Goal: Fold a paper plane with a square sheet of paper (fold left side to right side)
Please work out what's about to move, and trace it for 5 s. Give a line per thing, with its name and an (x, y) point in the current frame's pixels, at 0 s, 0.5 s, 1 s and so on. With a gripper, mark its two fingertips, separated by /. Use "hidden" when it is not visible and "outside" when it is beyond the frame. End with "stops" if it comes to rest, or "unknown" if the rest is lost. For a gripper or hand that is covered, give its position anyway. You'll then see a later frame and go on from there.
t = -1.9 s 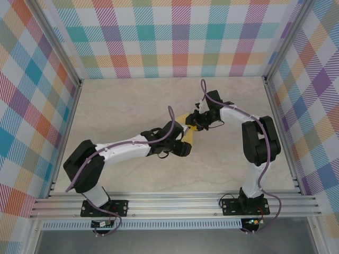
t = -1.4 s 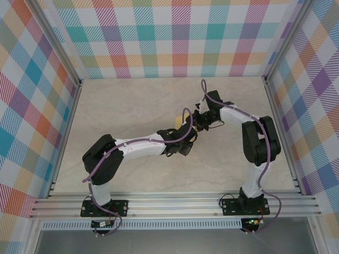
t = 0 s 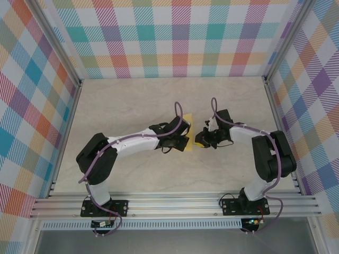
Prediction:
robot's left gripper: (182, 142)/(182, 142) (180, 139)/(180, 139) (177, 138)/(177, 138) (176, 137)/(176, 137) stops
robot's right gripper: (194, 143)/(194, 143) (190, 148)/(190, 148) stops

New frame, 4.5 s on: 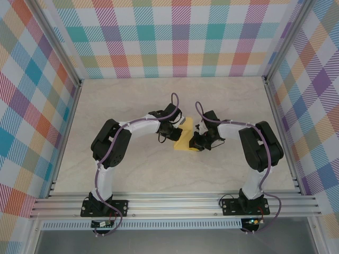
robot's left gripper: (177, 137)/(177, 137) (177, 135)/(177, 136) (177, 136)/(177, 136) (176, 137)/(177, 138) (176, 137)/(177, 138) (176, 137)/(177, 138) (176, 137)/(177, 138) (175, 136)/(178, 137) (172, 130)/(180, 133) (171, 141)/(179, 143) (174, 144)/(179, 144)
robot's right gripper: (189, 149)/(190, 149) (189, 149)/(190, 149) (189, 149)/(190, 149) (189, 149)/(190, 149) (192, 138)/(193, 139) (184, 129)/(184, 130) (184, 131)/(185, 132) stops

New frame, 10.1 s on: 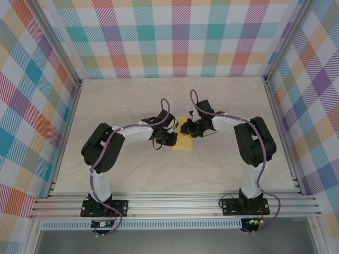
robot's left gripper: (173, 142)/(174, 142) (174, 141)/(174, 141) (174, 142)/(175, 142) (172, 135)/(175, 136) (177, 144)/(179, 144) (176, 146)/(178, 146) (175, 148)/(176, 148) (174, 143)/(176, 143) (175, 146)/(177, 146) stops
robot's right gripper: (180, 133)/(183, 134) (180, 134)/(183, 135) (181, 136)/(184, 138) (182, 137)/(184, 138) (182, 137)/(184, 138) (182, 137)/(184, 138) (182, 137)/(184, 138) (182, 137)/(184, 138) (182, 137)/(184, 138) (182, 135)/(182, 135) (178, 141)/(178, 141)

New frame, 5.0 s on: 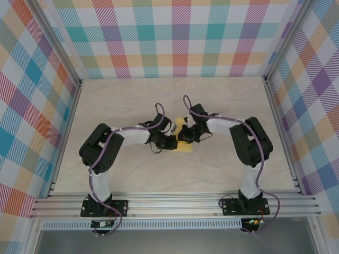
robot's left gripper: (175, 148)/(176, 148) (175, 148)/(176, 148) (175, 148)/(176, 148) (174, 148)/(175, 148) (181, 144)/(182, 144) (181, 145)/(181, 145) (176, 151)/(177, 151) (172, 155)/(173, 155) (161, 151)/(167, 151) (170, 139)/(176, 138) (172, 139)/(172, 139)
robot's right gripper: (178, 141)/(178, 141) (179, 142)/(180, 143) (187, 137)/(187, 137) (188, 137)/(188, 137) (187, 137)/(187, 137) (187, 137)/(187, 137) (185, 138)/(186, 138) (185, 138)/(185, 139) (183, 128)/(189, 130) (188, 133)/(197, 135) (179, 134)/(186, 137)

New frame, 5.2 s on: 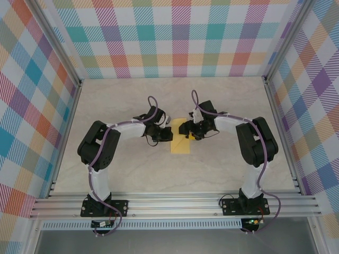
yellow paper sheet: (180, 136) (180, 135) (178, 117) (177, 98) (173, 95) (168, 101) (163, 107) (162, 125) (169, 135) stops
robot's left gripper: (171, 139)/(171, 139) (170, 139)/(171, 139) (152, 124)/(166, 120) (165, 106)/(170, 102) (173, 104)/(174, 103) (172, 105)/(172, 105) (162, 120)/(162, 120) (159, 136)/(159, 136) (173, 138)/(185, 141) (151, 129)/(163, 125) (154, 135)/(163, 130)
robot's right gripper: (179, 134)/(186, 137) (179, 135)/(183, 137) (185, 118)/(185, 118) (183, 94)/(183, 94) (179, 92)/(179, 93) (181, 94)/(182, 95) (212, 109)/(231, 115) (227, 117)/(247, 123) (219, 127)/(239, 131) (180, 122)/(194, 125) (166, 118)/(178, 122)

